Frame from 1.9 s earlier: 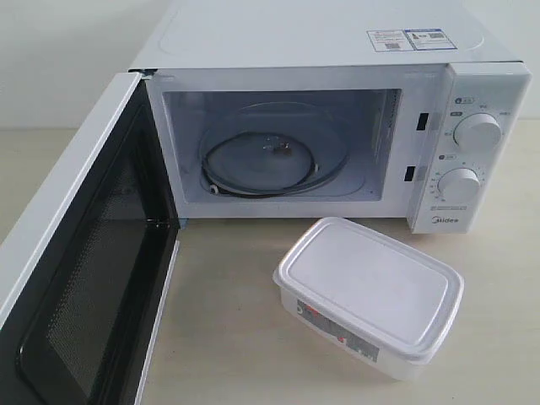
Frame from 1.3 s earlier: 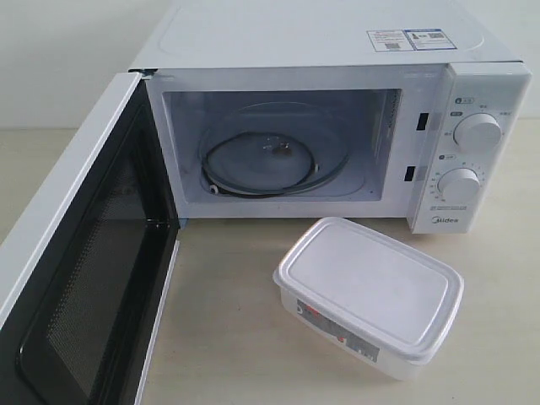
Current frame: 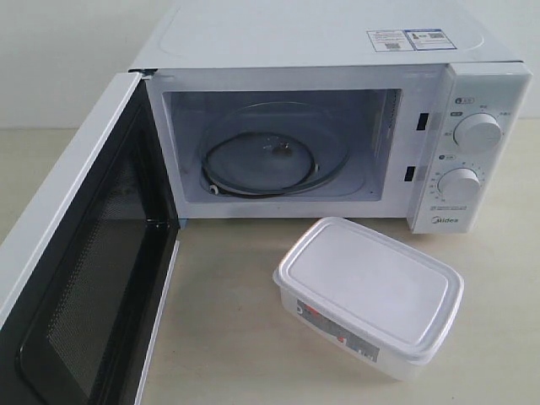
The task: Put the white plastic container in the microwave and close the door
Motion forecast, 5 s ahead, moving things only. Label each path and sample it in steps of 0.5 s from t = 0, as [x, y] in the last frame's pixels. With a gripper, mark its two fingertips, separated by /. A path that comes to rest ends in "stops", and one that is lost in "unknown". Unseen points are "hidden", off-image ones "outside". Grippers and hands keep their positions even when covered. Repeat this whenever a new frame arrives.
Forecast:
white plastic container: [369, 297] [369, 297] [369, 297] [369, 297] [369, 297] [365, 298] [342, 306] [304, 327] [298, 328] stops
robot's right gripper: outside outside outside outside [524, 235]/[524, 235] [477, 246]/[478, 246] [403, 284]/[403, 284] [382, 315]/[382, 314] [370, 329]/[370, 329] [360, 350]/[361, 350] [373, 338]/[374, 338]

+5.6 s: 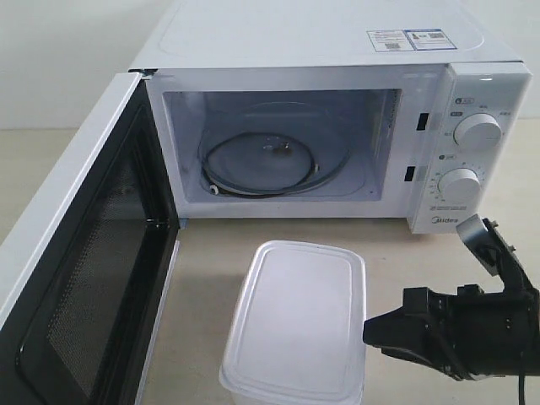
white plastic container: [295, 328] [290, 327] [289, 327] [289, 327] [288, 332] [286, 338] [280, 283] [293, 214] [272, 156] [272, 131] [279, 137]
robot's right gripper: [361, 330]/[380, 342] [335, 331]/[355, 344] [340, 333]/[361, 345] [340, 331]/[360, 346] [334, 335]/[353, 352] [341, 343]/[347, 347] [337, 290]/[342, 295] [347, 238]/[351, 244] [295, 172]/[299, 179] [295, 133]/[298, 139] [293, 129]/[306, 155]

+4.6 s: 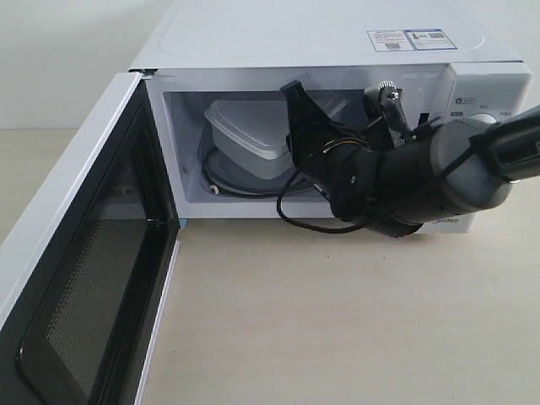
white plastic container: [275, 128] [280, 139] [280, 139] [280, 139] [280, 139] [280, 139] [277, 138] stops
robot's right gripper: [297, 134]/[300, 140] [289, 131]/[303, 157] [283, 154]/[291, 164] [278, 159]/[278, 159] [303, 218]/[303, 218] [273, 197]/[273, 197] [271, 166]/[272, 166] [273, 167]/[273, 167] [310, 197]/[310, 197] stops

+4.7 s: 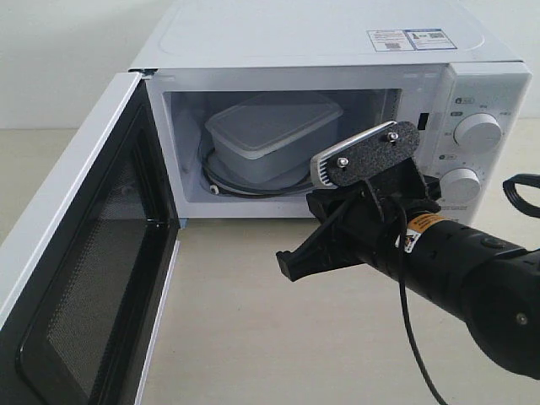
robot's right gripper: [312, 200]/[312, 199] [312, 200]/[312, 199] [311, 199]/[311, 199] [320, 167]/[321, 167] [466, 115]/[467, 115] outside outside outside outside stops

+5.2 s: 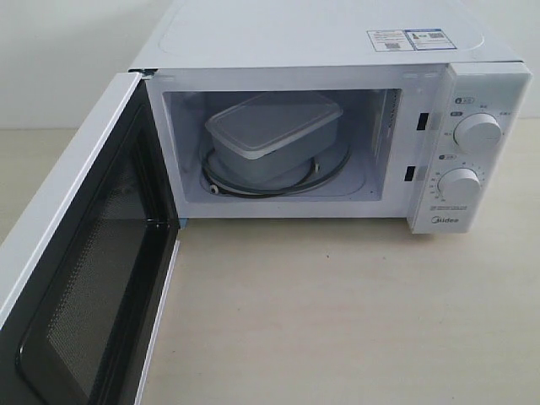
microwave door: [89, 266] [89, 266] [89, 266] [89, 266] [89, 266] [121, 259] [200, 244] [278, 228] [287, 223] [297, 202] [295, 169]
robot's left gripper: outside outside outside outside outside outside [148, 239]/[150, 240] [168, 148]/[170, 149] [184, 139]/[186, 141] [254, 130]/[256, 131] [260, 122]/[262, 122]

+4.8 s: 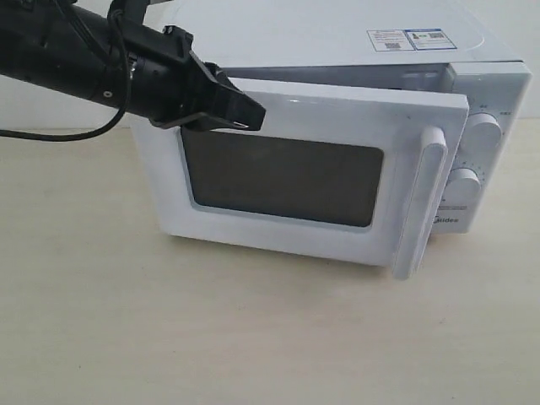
microwave door: [296, 172] [294, 165] [294, 165] [294, 165] [294, 165] [294, 165] [292, 159] [290, 155] [288, 152] stops
robot's left gripper: [265, 120]/[267, 121] [258, 118]/[260, 119] [252, 102]/[254, 102] [206, 134]/[208, 135] [150, 145]/[153, 146] [147, 143]/[149, 144] [144, 137]/[147, 138] [143, 135]/[146, 136] [143, 135]/[146, 136] [142, 133]/[145, 134] [139, 127]/[142, 129]
robot's right gripper: outside outside outside outside [434, 135]/[434, 134] [358, 119]/[358, 119] [402, 100]/[402, 100] [382, 114]/[382, 113] [387, 105]/[388, 104] [398, 90]/[399, 89] [402, 141]/[403, 141]

